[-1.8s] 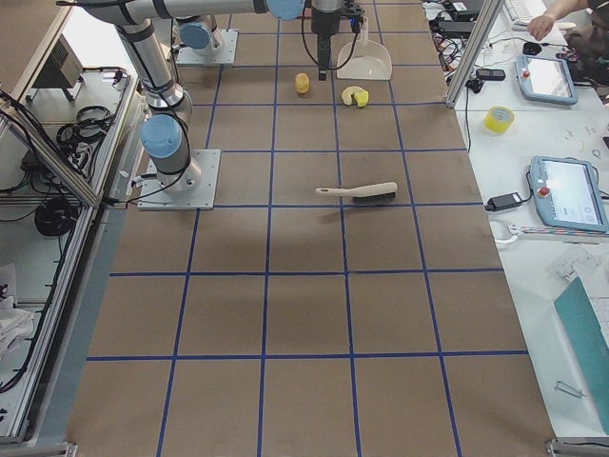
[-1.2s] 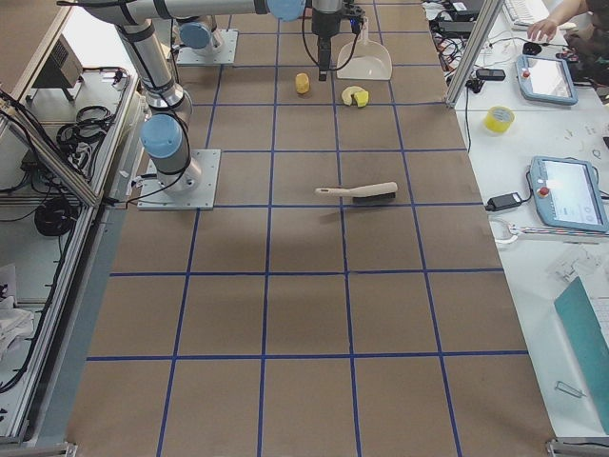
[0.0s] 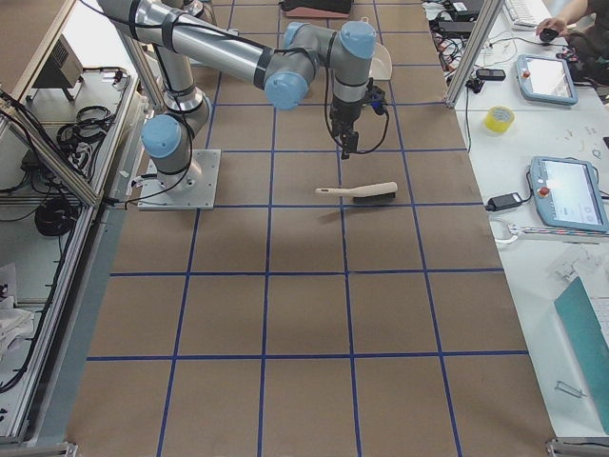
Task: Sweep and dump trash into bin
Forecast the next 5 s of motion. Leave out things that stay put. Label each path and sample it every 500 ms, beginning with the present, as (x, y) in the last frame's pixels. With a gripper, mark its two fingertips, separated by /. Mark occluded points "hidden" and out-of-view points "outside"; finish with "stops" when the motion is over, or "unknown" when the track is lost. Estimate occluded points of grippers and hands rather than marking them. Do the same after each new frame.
cream hand brush: (362, 192) (362, 192) (362, 192) (362, 192) (362, 192) (362, 184) (363, 173) (364, 163) (364, 153) (364, 143) (361, 130)
robot's left gripper: outside outside outside outside outside outside outside outside outside (367, 12)/(348, 16) (369, 26)/(350, 28)
robot's right gripper: (336, 136)/(345, 157) (334, 170)/(344, 191) (328, 182)/(337, 202) (329, 188)/(336, 206) (330, 189)/(337, 205) (331, 193)/(335, 203) (332, 191)/(334, 197) (334, 165)/(335, 172) (336, 143)/(337, 149) (335, 138)/(336, 144) (333, 121)/(334, 126)

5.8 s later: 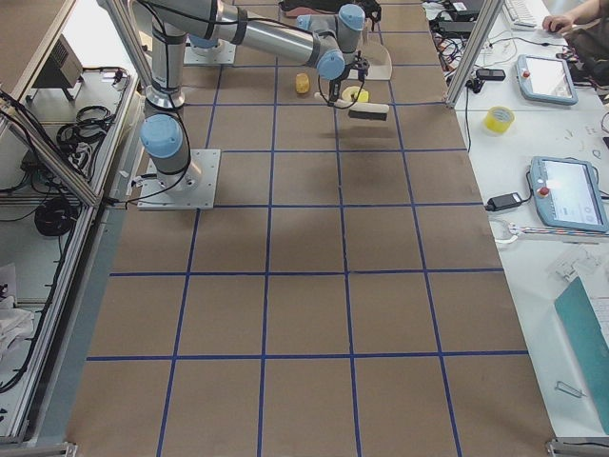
cream hand brush: (357, 108) (355, 106) (352, 105) (347, 104) (343, 103) (343, 102) (343, 100) (343, 98) (345, 84) (348, 67) (351, 50)
yellow sponge piece: (362, 98) (362, 98) (362, 98) (362, 98) (362, 97) (362, 97) (362, 96) (362, 95) (367, 86) (372, 74) (377, 63)
pale curved peel: (350, 94) (350, 94) (350, 94) (350, 94) (350, 94) (351, 94) (351, 94) (352, 93) (355, 85) (359, 74) (362, 63)
robot's right gripper: (330, 102)/(330, 107) (328, 98)/(327, 103) (323, 97)/(322, 101) (319, 95)/(318, 99) (317, 93)/(316, 97) (315, 91)/(314, 95) (315, 90)/(314, 94) (316, 89)/(315, 93) (323, 80)/(321, 84) (331, 65)/(329, 68) (331, 38)/(328, 42)

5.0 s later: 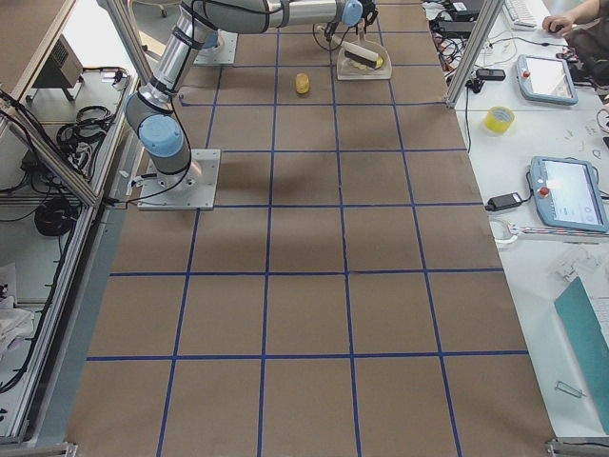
cream hand brush: (351, 49) (349, 54) (349, 62) (339, 73) (321, 85) (310, 86) (299, 87) (292, 83) (293, 73) stops
beige dustpan: (364, 57) (363, 57) (359, 55) (345, 52) (321, 51) (315, 52) (310, 54) stops
orange-yellow lump: (302, 83) (302, 83) (302, 83) (302, 83) (302, 83) (302, 82) (302, 81) (303, 76) (308, 67) (313, 67) (318, 67)
yellow sponge piece: (377, 63) (374, 62) (370, 59) (354, 56) (330, 54) (325, 56) (320, 58) stops
pale curved peel: (363, 63) (360, 60) (355, 56) (340, 53) (317, 52) (312, 53) (306, 55) stops
robot's left gripper: (364, 34)/(357, 35) (364, 34)/(357, 35) (361, 29)/(354, 29) (345, 24)/(338, 24) (325, 23)/(318, 23) (312, 26)/(305, 26) (310, 28)/(303, 28) stops
robot's right gripper: (331, 39)/(328, 43) (325, 39)/(323, 43) (326, 55)/(324, 58) (319, 67)/(318, 70) (294, 77)/(293, 80) (273, 74)/(272, 77) (264, 79)/(264, 82) (267, 73)/(266, 77) (270, 58)/(268, 62) (272, 48)/(270, 52) (273, 57)/(271, 61)

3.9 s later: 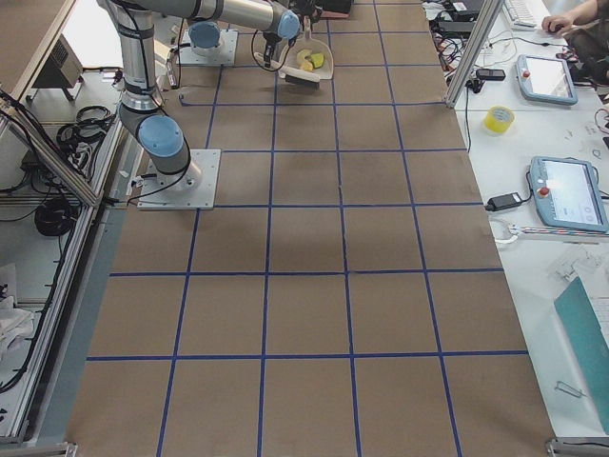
cream hand brush: (293, 73) (295, 71) (296, 69) (297, 71) (299, 73) (302, 70) (298, 66) (294, 62) (290, 57) (296, 65) (302, 73)
orange-yellow lump: (306, 67) (312, 67) (317, 67) (321, 68) (321, 70) (318, 69) (320, 68) (322, 66) (323, 64) (325, 61) (327, 58)
robot's right gripper: (269, 62)/(267, 66) (272, 48)/(270, 52) (273, 55)/(271, 58) (272, 62)/(271, 65) (274, 65)/(272, 68) (277, 60)/(276, 63) (275, 50)/(274, 54) (268, 42)/(267, 46) (266, 46)/(264, 50) (266, 55)/(264, 58) (281, 63)/(279, 66)

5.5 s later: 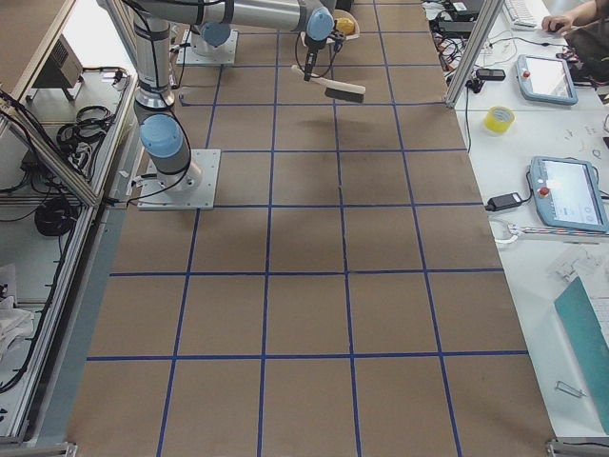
cream hand brush: (334, 87) (348, 119) (362, 151) (376, 183) (375, 187) (373, 189) stops
beige dustpan: (335, 22) hidden hidden hidden hidden hidden hidden hidden hidden (383, 12) (375, 32)
robot's left gripper: (325, 8)/(318, 10) outside outside outside outside outside outside outside outside outside (369, 12)/(363, 14)
robot's right gripper: (308, 78)/(307, 81) (337, 115)/(337, 119) (349, 169)/(349, 175) (345, 183)/(346, 189) (344, 184)/(345, 190) (343, 186)/(344, 191) (344, 184)/(345, 193) (345, 174)/(347, 193) (342, 132)/(341, 153) (345, 97)/(346, 118) (344, 85)/(346, 104)

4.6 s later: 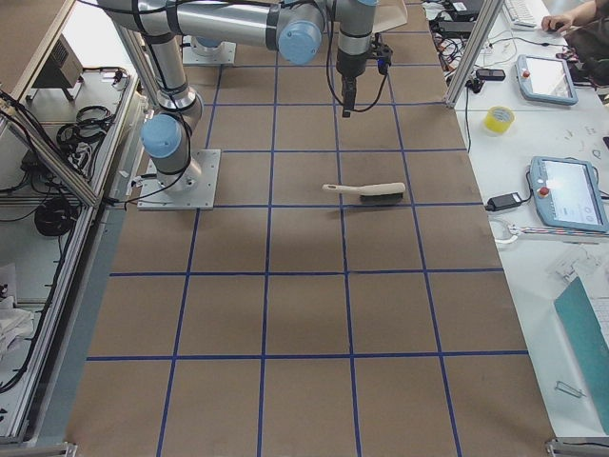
beige dustpan: (383, 12) (373, 35) (367, 50) (365, 51) stops
robot's left gripper: outside (369, 15)/(362, 16) (365, 28)/(358, 28) (361, 31)/(354, 31) (363, 30)/(356, 30) (363, 30)/(356, 30) (370, 27)/(352, 28) (359, 13)/(339, 14) outside outside outside
robot's right gripper: (346, 96)/(347, 116) (343, 81)/(345, 100) (337, 64)/(340, 81) (334, 61)/(337, 79) (331, 63)/(335, 81) (326, 69)/(329, 87) (326, 67)/(329, 85) (324, 61)/(327, 80) stops

